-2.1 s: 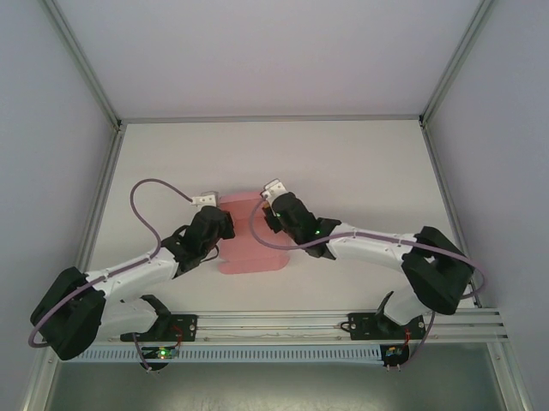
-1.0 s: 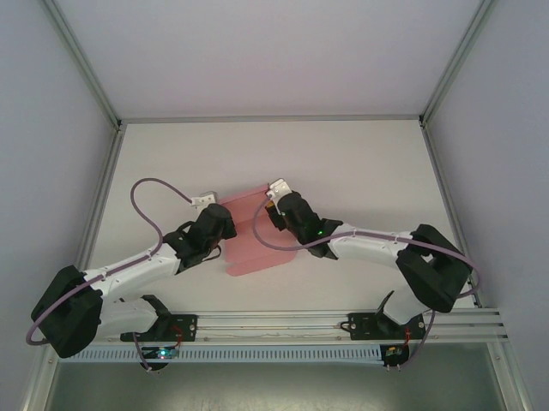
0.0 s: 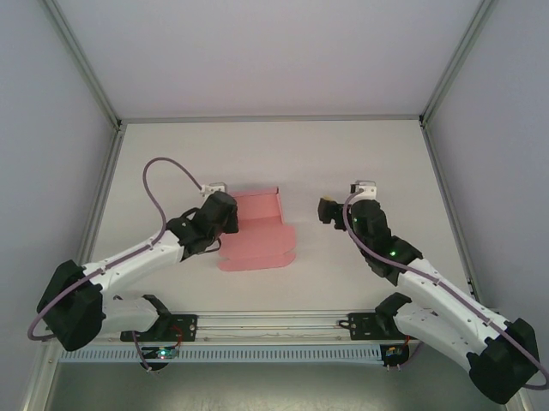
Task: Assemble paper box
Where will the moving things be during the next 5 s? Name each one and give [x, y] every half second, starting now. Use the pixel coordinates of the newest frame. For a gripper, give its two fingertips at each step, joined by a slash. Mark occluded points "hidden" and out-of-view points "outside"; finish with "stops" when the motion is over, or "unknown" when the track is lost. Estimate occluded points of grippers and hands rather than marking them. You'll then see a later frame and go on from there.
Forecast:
pink paper box: [256, 229] [262, 230] [266, 230] [265, 229] [264, 227] [263, 226] [263, 227] [264, 228] [269, 225] [274, 222] [276, 222]
robot's left gripper: [229, 212]/[229, 212] [243, 210]/[243, 210] [245, 216]/[246, 217] [238, 208]/[253, 216] [226, 184]/[257, 196] [171, 229]/[205, 227] [167, 231]/[201, 227] [163, 233]/[196, 228] [162, 233]/[195, 228] [168, 231]/[201, 225] [176, 227]/[208, 222]
robot's right gripper: [326, 198]/[357, 200] [334, 215]/[364, 218] [335, 220]/[365, 223] [334, 220]/[365, 222] [318, 221]/[346, 216] [264, 205]/[280, 181] [260, 216]/[251, 190] [257, 226]/[248, 208] [255, 215]/[255, 214] [282, 209]/[282, 208] [290, 222]/[292, 222]

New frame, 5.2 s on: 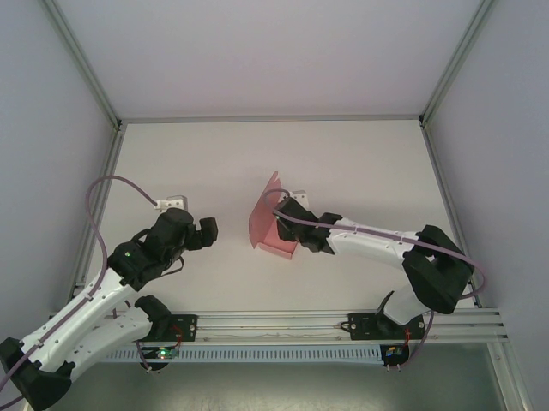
pink paper box: [277, 223] [277, 223] [267, 216] [267, 214] [266, 216] [266, 216] [266, 215] [266, 214] [266, 213] [266, 207] [265, 199]
robot's left gripper: [178, 226]/[210, 222] [178, 230]/[210, 225] [179, 230]/[210, 226] [191, 227]/[222, 225] [205, 213]/[236, 217] [213, 197]/[241, 204] [230, 193]/[246, 200] [235, 195]/[241, 198] [235, 195]/[239, 197] [239, 194]/[239, 194] [243, 182]/[244, 182]
robot's right gripper: [284, 223]/[299, 221] [290, 212]/[304, 204] [288, 211]/[288, 210] [292, 226]/[293, 226] [282, 218]/[305, 215] [282, 198]/[307, 179] [286, 193]/[298, 180] [291, 190]/[293, 188] [293, 195]/[294, 194] [291, 195]/[291, 195] [288, 187]/[288, 187]

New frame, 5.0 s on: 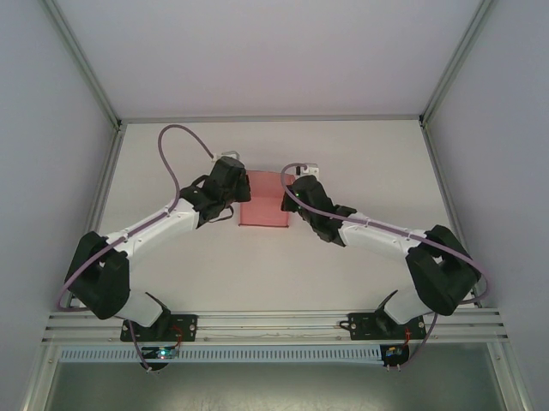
pink paper box: [265, 199] [267, 197] [263, 205] [262, 213] [261, 221] [260, 224] [259, 221] [260, 223] stops
robot's left gripper: [244, 182]/[244, 182] [243, 184]/[244, 184] [243, 194]/[243, 194] [239, 214]/[247, 215] [215, 223]/[242, 223] [209, 208]/[237, 198] [228, 219]/[249, 210] [234, 222]/[249, 215] [232, 225]/[248, 219] [239, 222]/[250, 219] [243, 223]/[248, 221]
robot's right gripper: [288, 187]/[288, 187] [288, 185]/[288, 185] [287, 197]/[287, 197] [285, 209]/[285, 209] [283, 213]/[283, 213] [282, 218]/[282, 218] [282, 220]/[282, 220] [278, 232]/[288, 228] [278, 253]/[300, 239] [293, 242]/[318, 233] [294, 218]/[317, 222]

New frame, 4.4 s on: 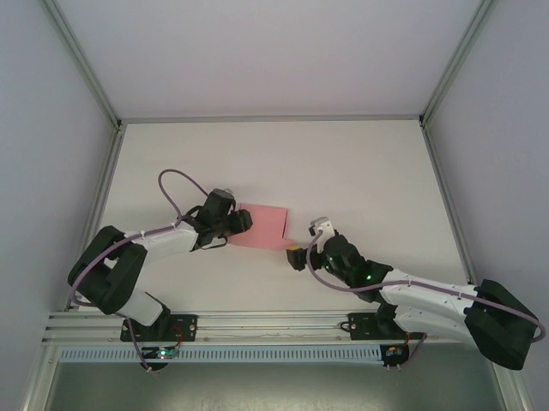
pink paper box: [261, 227] [263, 225] [264, 223] [267, 221] [270, 219] [275, 217] [287, 215] [298, 212] [297, 215] [288, 214] [280, 227]
robot's left gripper: [238, 222]/[250, 219] [244, 223]/[249, 221] [240, 223]/[243, 222] [244, 222]/[245, 221] [244, 223]/[247, 220] [235, 200]/[254, 196] [258, 212]/[279, 239] [273, 209]/[284, 239] [275, 203]/[285, 231] [278, 211]/[283, 225] [274, 220]/[278, 233]
robot's right gripper: [290, 246]/[315, 234] [295, 218]/[319, 220] [282, 219]/[303, 225] [275, 219]/[293, 226] [277, 212]/[283, 216] [286, 207]/[292, 211] [297, 206]/[302, 211] [306, 206]/[310, 214] [301, 208]/[304, 218] [295, 204]/[302, 224] [313, 193]/[324, 215]

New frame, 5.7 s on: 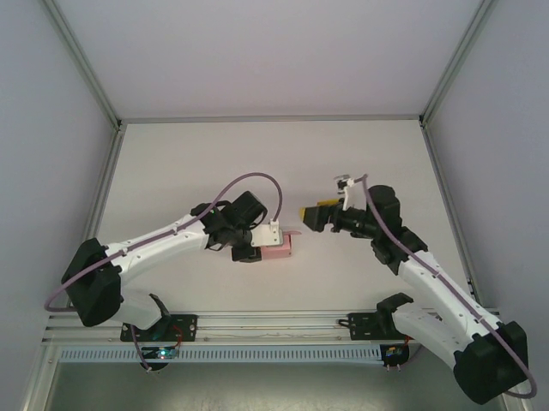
robot's left gripper: [259, 240]/[260, 253] [260, 240]/[261, 253] [262, 238]/[263, 251] [262, 238]/[263, 251] [258, 237]/[260, 250] [258, 235]/[260, 248] [262, 228]/[265, 249] [259, 205]/[273, 235] [225, 216]/[246, 228] [221, 229]/[242, 240] [223, 234]/[235, 240]
robot's right gripper: [300, 210]/[316, 204] [292, 231]/[304, 221] [293, 233]/[298, 229] [292, 232]/[292, 232] [286, 229]/[286, 229] stops

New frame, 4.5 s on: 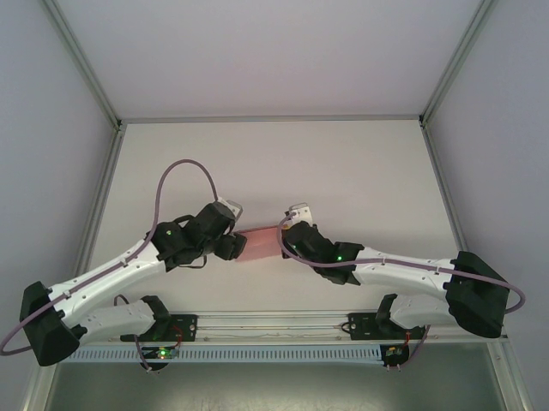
robot's left gripper: [221, 229]/[242, 239] [222, 234]/[236, 240] [230, 237]/[230, 237] [230, 234]/[230, 234] [232, 235]/[233, 235] [233, 237]/[233, 237] [235, 237]/[235, 237] [238, 236]/[238, 236] [239, 235]/[239, 235] [230, 245]/[243, 247] [219, 231]/[247, 228]
robot's right gripper: [285, 229]/[285, 229] [285, 229]/[285, 229] [283, 230]/[283, 230] [282, 233]/[282, 233] [282, 233]/[283, 233] [283, 233]/[283, 233] [281, 238]/[291, 234] [276, 224]/[301, 218] [282, 220]/[303, 218] [279, 222]/[293, 223] [279, 223]/[288, 224]

